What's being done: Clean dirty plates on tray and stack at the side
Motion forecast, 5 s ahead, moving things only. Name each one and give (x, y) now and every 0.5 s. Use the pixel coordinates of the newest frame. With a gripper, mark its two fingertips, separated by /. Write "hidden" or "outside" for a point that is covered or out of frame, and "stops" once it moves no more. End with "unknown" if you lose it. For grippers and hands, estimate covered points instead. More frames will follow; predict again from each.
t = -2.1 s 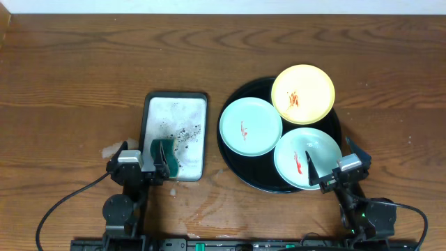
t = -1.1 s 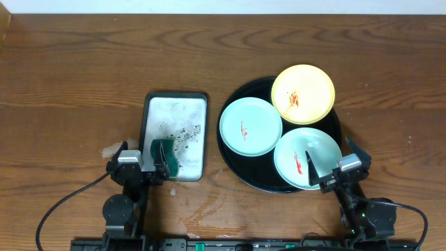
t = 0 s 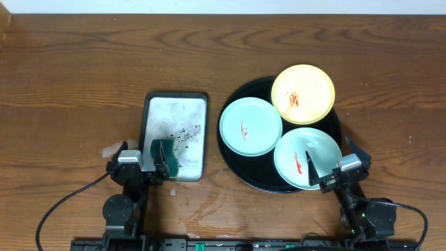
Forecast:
green and yellow sponge: (164, 158) (164, 158) (164, 158) (164, 158) (165, 158) (167, 155) (171, 151) (176, 147) (189, 137) (214, 131) (239, 125)
robot's left gripper: (127, 143)/(159, 142) (139, 142)/(169, 144) (132, 127)/(165, 126) (148, 137)/(176, 129) (155, 158)/(168, 153) (152, 146)/(170, 140) (163, 153)/(177, 149) (174, 151)/(176, 150) (182, 125)/(184, 125) (205, 116)/(207, 116) (242, 119)/(244, 118)
robot's right gripper: (307, 152)/(344, 138) (302, 153)/(338, 135) (308, 136)/(345, 119) (297, 103)/(330, 96) (285, 118)/(311, 112) (286, 118)/(311, 112) (287, 125)/(312, 120) (288, 128)/(307, 126) (277, 124)/(291, 124) (279, 125)/(279, 125) (279, 127)/(279, 127)

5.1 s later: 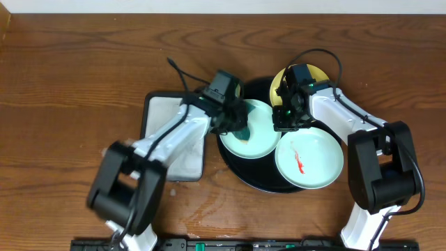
green and yellow sponge: (242, 124) (237, 131) (243, 127) (255, 129) (233, 133) (248, 131) (253, 139) (227, 123) (182, 138) (173, 158) (173, 159)
mint green plate: (250, 129) (249, 130) (249, 127) (248, 128) (247, 132) (247, 131) (247, 133) (246, 132) (258, 123) (262, 113) (257, 113)
robot's left gripper: (242, 122)/(244, 122) (226, 132)/(228, 132) (245, 121)/(247, 121) (262, 128)/(264, 128) (221, 132)/(223, 131) (256, 130)/(258, 129) (252, 138)/(254, 138) (222, 113)/(224, 113) (164, 123)/(171, 121) (157, 139)/(175, 133) (147, 134)/(176, 125)
robot's right gripper: (279, 127)/(279, 127) (277, 128)/(277, 128) (278, 130)/(278, 130) (278, 130)/(278, 130) (276, 130)/(276, 130) (276, 130)/(276, 130) (276, 131)/(276, 131) (276, 130)/(276, 130) (291, 113)/(291, 113) (289, 104)/(289, 104) (277, 111)/(277, 111)

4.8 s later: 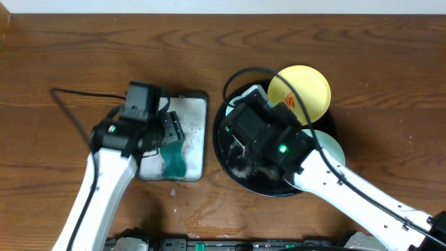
mint green plate: (256, 112) (257, 115) (257, 119) (257, 120) (257, 120) (269, 115) (289, 106) (360, 95) (390, 127) stops
robot's right gripper: (279, 111)/(279, 111) (273, 112)/(273, 112) (274, 111)/(274, 111) (275, 110)/(275, 110) (274, 110)/(274, 110) (274, 110)/(274, 110) (315, 98)/(315, 98) (414, 110)/(414, 110) (414, 147)/(416, 149) (393, 115)/(405, 129) (339, 148)/(359, 156)

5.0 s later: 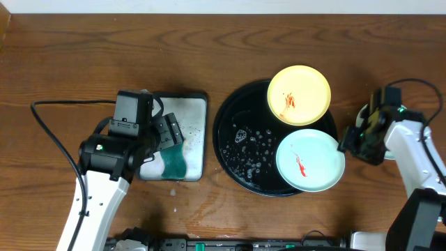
green and yellow sponge: (173, 159) (173, 159) (173, 159) (173, 159) (175, 160) (177, 161) (178, 161) (191, 155) (216, 140) (248, 141) (259, 146)
mint green plate: (310, 160) (297, 152) (269, 145) (258, 144) stops
robot's left gripper: (147, 135)/(177, 125) (147, 135)/(177, 125) (147, 135)/(177, 125) (148, 135)/(177, 126) (160, 157)/(179, 151) (174, 155)/(178, 154) (173, 155)/(185, 152) (176, 155)/(178, 154) (211, 129)/(212, 129) (251, 132)/(252, 131) (258, 141)/(260, 141)
robot's right gripper: (339, 148)/(359, 156) (332, 159)/(332, 159) (293, 145)/(293, 145) (294, 136)/(305, 137) (302, 121)/(316, 120) (302, 123)/(317, 121) (303, 126)/(317, 125) (298, 132)/(310, 131) (286, 139)/(293, 139) (287, 140)/(287, 140) (287, 141)/(287, 141)

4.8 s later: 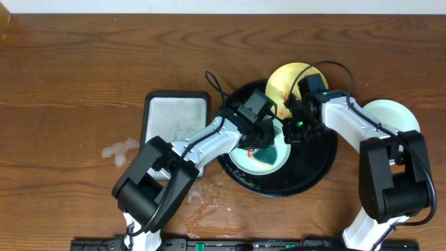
green and yellow sponge: (266, 146) (250, 144) (253, 143) (261, 147) (240, 148) (219, 138) (189, 142) (175, 149) stops
mint green plate: (259, 144) (256, 142) (256, 141) (256, 142) (258, 143) (264, 142) (277, 138) (281, 128) (281, 125) (283, 127) (284, 128)
robot's left gripper: (268, 140)/(269, 140) (234, 139)/(235, 139) (257, 128)/(258, 127) (268, 139)/(269, 139) (234, 140)/(236, 140) (226, 119)/(227, 119) (174, 132)/(176, 131) (163, 134)/(182, 131) (150, 136)/(180, 130) stops
robot's right gripper: (287, 140)/(287, 140) (285, 142)/(285, 142) (285, 143)/(285, 143) (285, 143)/(285, 143) (285, 143)/(285, 143) (287, 143)/(287, 143) (308, 133)/(308, 133) (310, 124)/(310, 124) (311, 122)/(311, 122) (304, 124)/(304, 124) (305, 123)/(305, 123)

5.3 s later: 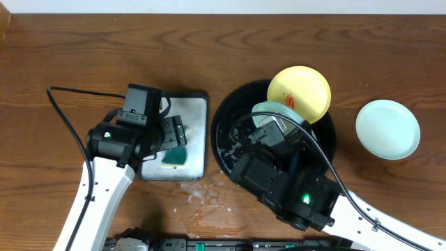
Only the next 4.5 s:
mint green plate: (284, 128) (283, 128) (283, 127) (281, 126) (281, 126) (283, 125) (316, 121) (394, 114) (388, 128) (388, 128)
robot's right gripper: (305, 123)/(305, 123) (305, 123)/(305, 123) (303, 123)/(303, 123) (301, 122)/(301, 122) (301, 122)/(301, 122) (301, 122)/(301, 122) (338, 108)/(338, 108) (423, 135)/(423, 135) (410, 114)/(419, 129) (318, 85)/(341, 84)

